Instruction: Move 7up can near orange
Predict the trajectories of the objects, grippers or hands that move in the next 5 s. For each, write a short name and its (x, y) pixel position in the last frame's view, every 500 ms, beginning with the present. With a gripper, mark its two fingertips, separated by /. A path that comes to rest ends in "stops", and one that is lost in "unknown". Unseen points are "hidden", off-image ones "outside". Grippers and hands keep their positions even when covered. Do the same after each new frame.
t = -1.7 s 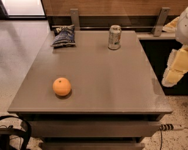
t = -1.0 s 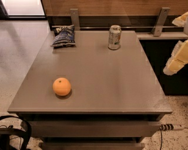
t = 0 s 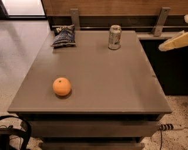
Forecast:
robot gripper with cream fingers: (160, 48)/(185, 18) (158, 47)/(183, 18) (154, 46)/(178, 19) (145, 44)/(167, 21) (133, 44)/(152, 23) (125, 45)/(143, 25) (120, 45)/(138, 26) (117, 44)/(134, 26) (114, 43)/(131, 26) (112, 40)/(122, 29) (112, 39)/(118, 30)

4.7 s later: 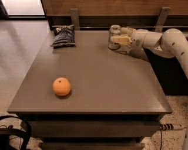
silver 7up can: (115, 37) (114, 37) (114, 37) (115, 35) (118, 30) (122, 27) (123, 35) (119, 45) (116, 52) (112, 58) (109, 64)
robot gripper with cream fingers: (112, 39)/(119, 30) (112, 38)/(117, 30) (111, 38)/(115, 31) (113, 36)/(115, 29) (116, 30)/(119, 24) (120, 28)/(123, 21) (120, 36)/(123, 28) (117, 47)/(120, 37) (113, 55)/(117, 44) (109, 62)/(113, 50) (105, 68)/(110, 56)

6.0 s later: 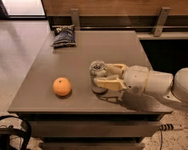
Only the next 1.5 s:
silver 7up can: (98, 77) (96, 78) (94, 79) (92, 80)
robot gripper with cream fingers: (95, 81)/(100, 68) (93, 83)/(97, 69) (91, 84)/(95, 71) (89, 85)/(93, 72)

